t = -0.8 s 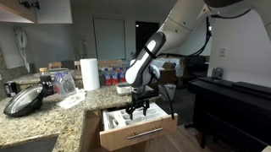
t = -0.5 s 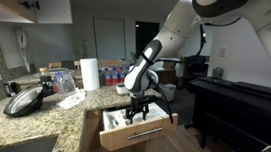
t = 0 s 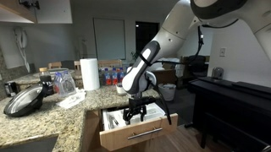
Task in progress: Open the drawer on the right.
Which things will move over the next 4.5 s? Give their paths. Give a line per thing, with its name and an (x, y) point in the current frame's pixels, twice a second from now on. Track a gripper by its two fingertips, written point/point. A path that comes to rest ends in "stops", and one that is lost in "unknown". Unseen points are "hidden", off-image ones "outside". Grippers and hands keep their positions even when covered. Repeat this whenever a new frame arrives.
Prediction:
wooden cutlery drawer: (136, 126) (138, 128) (139, 131) stops
gripper: (142, 122)/(130, 126) (142, 126)/(130, 131) (145, 130)/(132, 136) (145, 131)/(132, 137) (145, 130)/(131, 136) (146, 126)/(131, 130) (147, 116)/(130, 122) (153, 109)/(133, 114) (153, 103)/(134, 105) (152, 103)/(134, 105)

